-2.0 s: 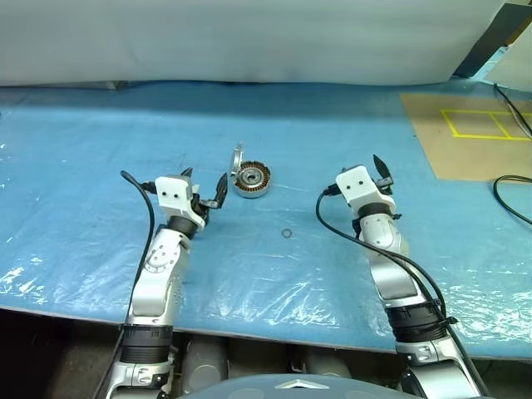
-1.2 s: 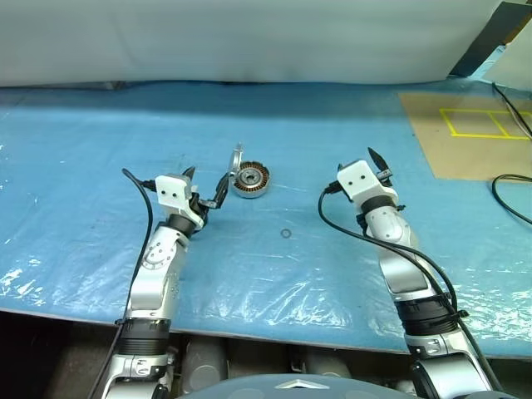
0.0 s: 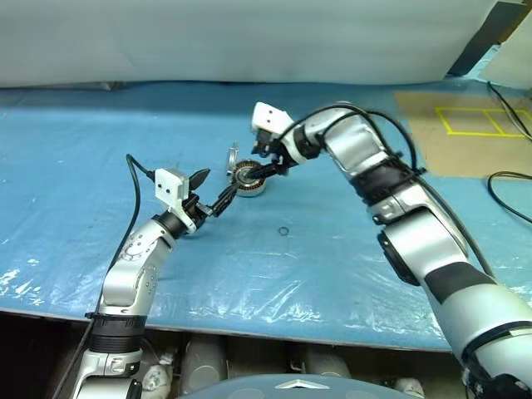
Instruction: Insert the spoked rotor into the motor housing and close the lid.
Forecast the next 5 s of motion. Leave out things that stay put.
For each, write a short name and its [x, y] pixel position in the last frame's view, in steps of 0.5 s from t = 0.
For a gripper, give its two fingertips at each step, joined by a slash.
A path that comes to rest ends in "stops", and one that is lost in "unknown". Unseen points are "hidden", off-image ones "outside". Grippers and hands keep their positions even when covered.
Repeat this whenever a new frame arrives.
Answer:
silver motor housing with lid: [247, 175] [250, 172] [251, 177] [251, 182] [255, 191] [252, 207] [246, 209] [239, 215] [240, 213] stops
left gripper: [209, 169]/[239, 184] [203, 172]/[232, 185] [204, 173]/[234, 185] [206, 175]/[236, 186] [207, 176]/[238, 188] [205, 180]/[235, 193] [195, 179]/[223, 192] [195, 177]/[223, 190] [199, 188]/[225, 207] [204, 200]/[227, 224] [207, 215]/[229, 242]
right gripper: [246, 175]/[253, 152] [248, 185]/[247, 164] [247, 189]/[247, 169] [246, 196]/[247, 175] [248, 203]/[252, 184] [238, 215]/[250, 200] [229, 213]/[245, 201] [219, 223]/[236, 209] [234, 227]/[236, 208] [249, 231]/[235, 207] [252, 234]/[235, 208]

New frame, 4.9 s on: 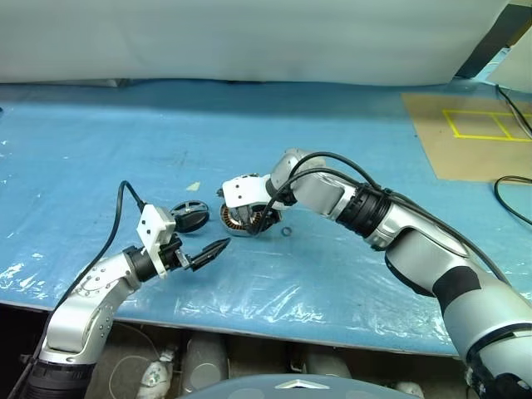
silver motor housing with lid: [240, 209] [240, 209] [245, 209] [246, 210] [248, 213] stops
small dark washer ring: [287, 231] [287, 231] [287, 231] [284, 230] [284, 230] [284, 232] [286, 233] [283, 232] [281, 232] [281, 234] [272, 226]
left gripper: [208, 213]/[230, 239] [206, 225]/[226, 255] [211, 218]/[231, 248] [214, 218]/[235, 248] [217, 218]/[237, 247] [218, 217]/[238, 247] [222, 217]/[242, 248] stops
right gripper: [253, 233]/[235, 207] [251, 239]/[236, 212] [247, 237]/[236, 211] [245, 236]/[238, 210] [246, 240]/[245, 211] [249, 240]/[253, 211] [261, 237]/[268, 212] [269, 241]/[275, 216] [276, 245]/[283, 219] [278, 241]/[281, 227] [269, 231]/[271, 221]

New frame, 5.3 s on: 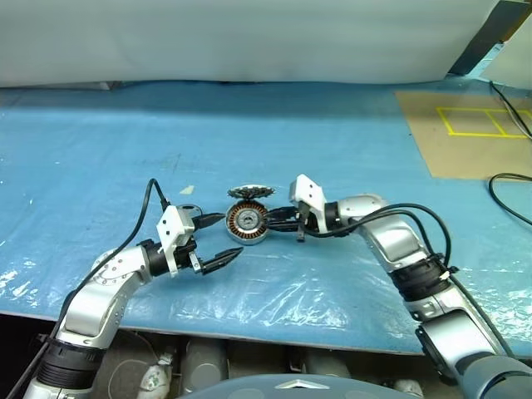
small dark washer ring: [265, 220] [255, 220] [250, 219] stops
right gripper: [263, 225]/[264, 215] [253, 224]/[254, 215] [247, 223]/[249, 214] [246, 221]/[247, 213] [245, 222]/[246, 214] [245, 223]/[247, 214] [245, 221]/[246, 213] [244, 218]/[245, 211] [244, 215]/[244, 210] [242, 212]/[243, 208] [241, 204]/[242, 200]

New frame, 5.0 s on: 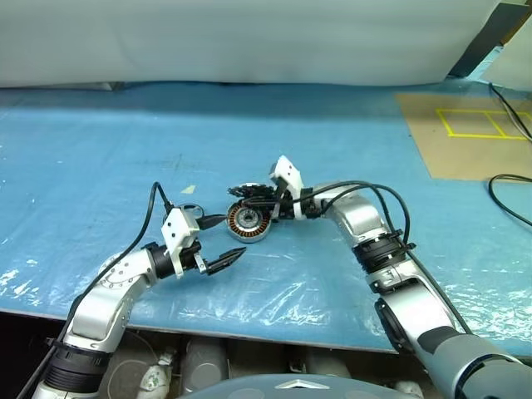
spoked rotor: [185, 219] [185, 219] [185, 219] [185, 219] [185, 219] [187, 218] [188, 218] [188, 215] [188, 212] stops
left gripper: [228, 217]/[247, 248] [229, 216]/[247, 247] [229, 213]/[248, 244] [230, 213]/[249, 244] [228, 212]/[247, 243] [182, 184]/[205, 212] [188, 183]/[196, 215] [191, 188]/[193, 216] [189, 191]/[189, 213] stops
right gripper: [241, 204]/[242, 200] [242, 217]/[243, 213] [239, 216]/[240, 213] [241, 216]/[241, 212] [245, 208]/[246, 204] [279, 225]/[281, 222] [289, 229]/[290, 226] [288, 229]/[289, 226] stops

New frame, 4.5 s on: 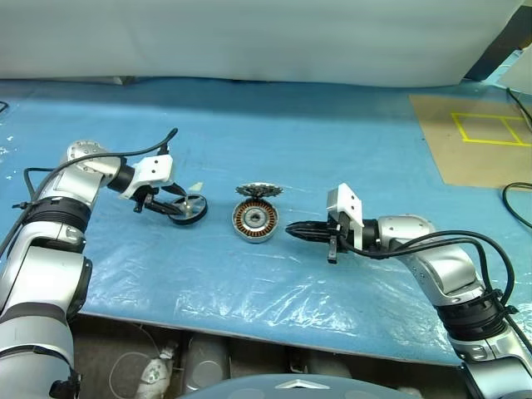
spoked rotor: [188, 209] [190, 209] [193, 208] [200, 214] [226, 216] [248, 211] [250, 211] [250, 214] [253, 217] stops
left gripper: [187, 195]/[185, 212] [190, 196]/[188, 212] [193, 197]/[191, 213] [200, 205]/[199, 220] [224, 207]/[224, 223] [246, 201]/[248, 218] [248, 202]/[248, 218] [245, 204]/[244, 222] [247, 196]/[247, 220] [234, 194]/[239, 219] [216, 197]/[226, 218]
right gripper: [285, 230]/[286, 227] [285, 229]/[286, 226] [284, 227]/[285, 224] [284, 226]/[285, 223] [286, 225]/[287, 222] [288, 225]/[289, 222] [289, 225]/[290, 222] [290, 224]/[291, 221] [289, 224]/[290, 221] [271, 220]/[271, 217] [246, 217]/[246, 213]

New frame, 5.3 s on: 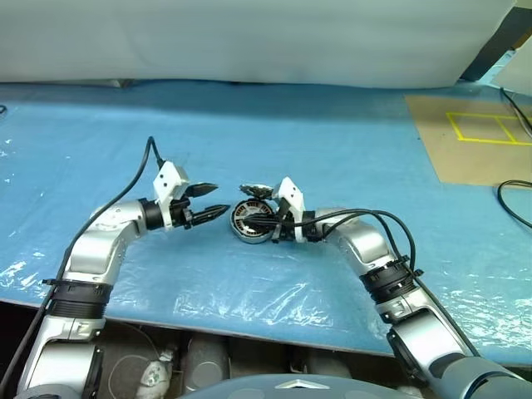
left gripper: [218, 186]/[230, 206] [232, 140]/[245, 161] [274, 162]/[278, 185] [276, 185]/[276, 210] [269, 201]/[266, 229] [258, 169]/[263, 198] [229, 192]/[241, 217] [219, 200]/[233, 222] [214, 199]/[228, 220] [209, 198]/[224, 219] [207, 198]/[223, 218]
right gripper: [242, 221]/[243, 218] [257, 209]/[258, 206] [290, 226]/[291, 224] [291, 222]/[292, 220] [291, 216]/[292, 214] [282, 204]/[283, 202] [260, 214]/[267, 194] [250, 223]/[259, 193] [247, 224]/[254, 196] [243, 225]/[249, 199] [237, 220]/[244, 195]

